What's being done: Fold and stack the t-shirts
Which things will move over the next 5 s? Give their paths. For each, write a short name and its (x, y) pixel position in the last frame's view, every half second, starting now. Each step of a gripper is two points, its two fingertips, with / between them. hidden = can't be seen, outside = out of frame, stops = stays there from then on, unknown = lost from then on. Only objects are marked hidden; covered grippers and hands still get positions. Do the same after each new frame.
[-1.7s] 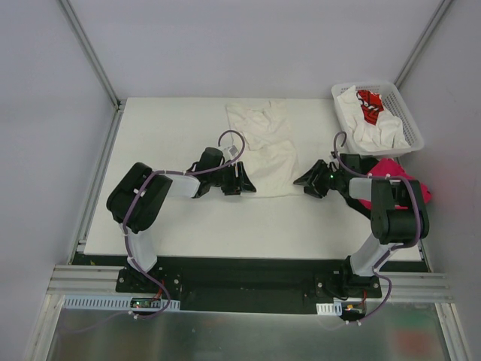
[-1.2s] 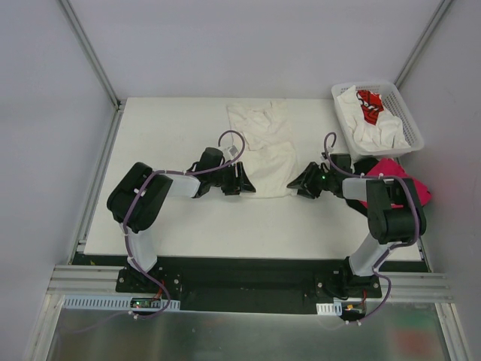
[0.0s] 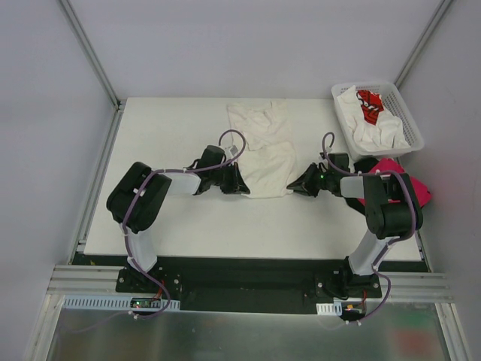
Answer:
cream t-shirt: (263, 150) (262, 159) (261, 167) (261, 168) (261, 166) (261, 163) (261, 154) (260, 147) stops
robot's left gripper: (250, 191)/(250, 191) (245, 180)/(245, 180) (238, 191)/(238, 191) (241, 172)/(241, 172) (242, 155)/(242, 154) (241, 145)/(241, 145) (238, 135)/(238, 135) (236, 131)/(237, 131) (220, 136)/(238, 129) (216, 137)/(235, 130) (220, 139)/(238, 132)
robot's right gripper: (288, 187)/(288, 188) (287, 180)/(288, 181) (295, 188)/(295, 188) (291, 176)/(291, 176) (286, 153)/(286, 153) (282, 142)/(283, 142) (280, 128)/(281, 128) (278, 116)/(279, 117) (272, 118)/(277, 124) (282, 119)/(287, 125) (264, 127)/(264, 128)

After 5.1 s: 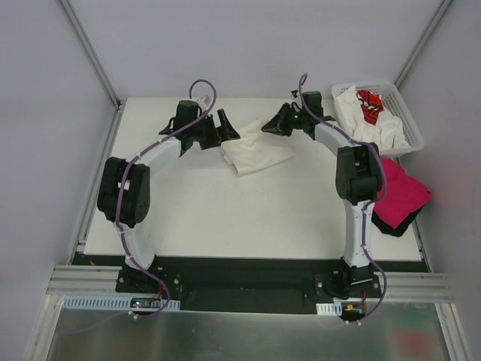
cream t-shirt: (257, 147) (257, 147) (257, 147) (257, 147) (256, 146) (260, 157) (265, 174) (270, 189) (270, 189) (267, 180) (265, 173)
robot's left gripper: (222, 143)/(240, 136) (228, 137)/(244, 130) (231, 138)/(247, 132) (233, 139)/(249, 133) (236, 140)/(252, 134) (237, 136)/(253, 130) (235, 138)/(250, 132) (236, 149)/(252, 144) (242, 158)/(258, 154) (244, 159)/(259, 156) (250, 167)/(266, 164)
robot's right gripper: (263, 129)/(263, 129) (261, 123)/(262, 124) (266, 121)/(268, 123) (273, 124)/(276, 126) (260, 146)/(262, 149) (259, 152)/(262, 158) (266, 183)/(271, 190) (269, 161)/(270, 163) (271, 174)/(271, 175) (265, 167)/(266, 168) (266, 159)/(267, 160)

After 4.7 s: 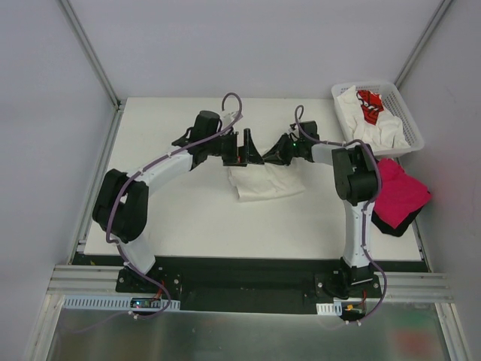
cream t-shirt: (265, 173) (265, 173) (265, 172) (265, 172) (265, 173) (265, 175) (265, 174) (265, 174) (265, 174) (263, 174) (245, 180)
robot's left gripper: (248, 164)/(264, 161) (251, 170)/(267, 167) (250, 175)/(266, 172) (248, 176)/(264, 172) (239, 176)/(255, 171) (215, 144)/(232, 139) (212, 144)/(229, 139) (213, 143)/(229, 137) (234, 161)/(248, 155) (237, 158)/(250, 151) (237, 157)/(250, 151)
robot's right gripper: (263, 158)/(264, 160) (270, 151)/(271, 153) (263, 178)/(264, 180) (262, 183)/(263, 185) (253, 172)/(254, 174) (240, 189)/(242, 190) (240, 193)/(242, 195) (259, 159)/(262, 162) (297, 150)/(300, 154) (294, 160)/(297, 164) (285, 163)/(287, 167)

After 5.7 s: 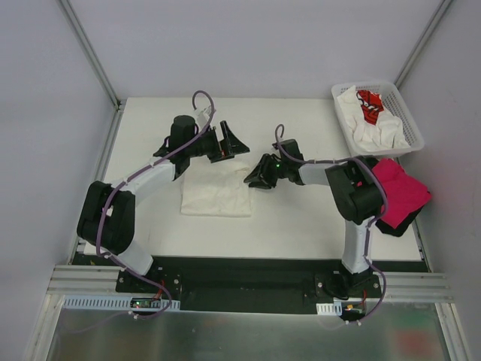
folded pink-red t-shirt: (394, 193) (394, 193) (394, 193) (394, 193) (394, 193) (394, 193) (394, 193) (392, 193) (389, 194) (365, 193) (319, 188)
folded black t-shirt: (383, 197) (383, 197) (383, 197) (383, 197) (383, 197) (383, 197) (383, 197) (381, 197) (379, 198) (355, 197) (311, 193)
robot's left gripper: (236, 155)/(249, 148) (244, 156)/(257, 150) (267, 178)/(282, 176) (228, 114)/(256, 118) (205, 124)/(234, 128) (213, 128)/(240, 132) (215, 130)/(242, 135) (217, 133)/(244, 137) stops
robot's right gripper: (246, 180)/(250, 184) (305, 156)/(309, 161) (331, 175)/(340, 181) (363, 174)/(378, 180) (348, 198)/(361, 204) (346, 176)/(358, 182) (354, 183)/(367, 190) (346, 190)/(357, 198) (351, 194)/(352, 194) (325, 190)/(325, 191) (284, 189)/(285, 189)

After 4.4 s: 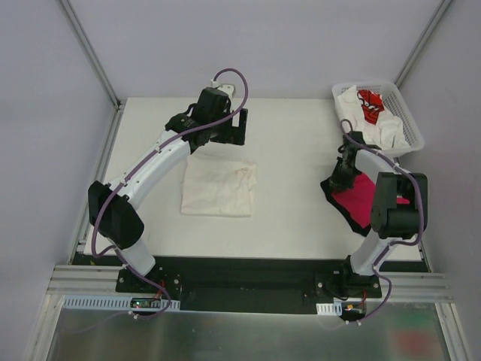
folded pink-red t-shirt: (371, 193) (326, 189) (304, 188) (301, 188) (301, 188) (301, 187) (299, 188) (316, 182) (324, 180) stops
folded black t-shirt: (361, 198) (317, 193) (296, 191) (292, 191) (292, 191) (292, 191) (290, 191) (308, 186) (316, 183) stops
robot's left gripper: (218, 134)/(245, 138) (217, 136)/(244, 140) (217, 136)/(244, 140) (211, 141)/(238, 144) (181, 154)/(205, 145) (192, 171)/(210, 159) (182, 174)/(198, 161) (177, 177)/(195, 163) (177, 178)/(195, 164) (171, 173)/(190, 158) (179, 183)/(188, 167)
robot's right gripper: (332, 191)/(333, 191) (289, 189)/(290, 189) (265, 192)/(268, 192) (279, 169)/(295, 171) (256, 195)/(270, 195) (249, 202)/(262, 203) (243, 199)/(255, 200) (257, 192)/(268, 195) (270, 186)/(281, 189) (263, 188)/(275, 191) (258, 183)/(270, 186)

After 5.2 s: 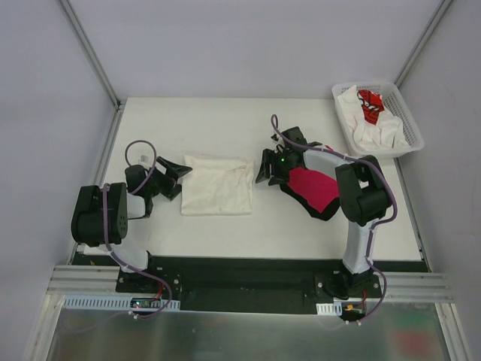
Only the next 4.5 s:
robot's left gripper: (185, 184)/(191, 168) (180, 178)/(190, 164) (181, 190)/(195, 176) (172, 182)/(188, 168) (175, 194)/(191, 180) (177, 191)/(193, 177) (181, 188)/(195, 173) (187, 187)/(201, 173) (198, 186)/(212, 174) (203, 186)/(212, 178)
robot's right gripper: (257, 181)/(268, 184) (256, 181)/(267, 183) (254, 180)/(265, 182) (254, 180)/(264, 183) (253, 180)/(264, 183) (253, 181)/(263, 184) (253, 181)/(263, 184) (251, 179)/(261, 183) (240, 182)/(249, 186) (243, 186)/(246, 187)

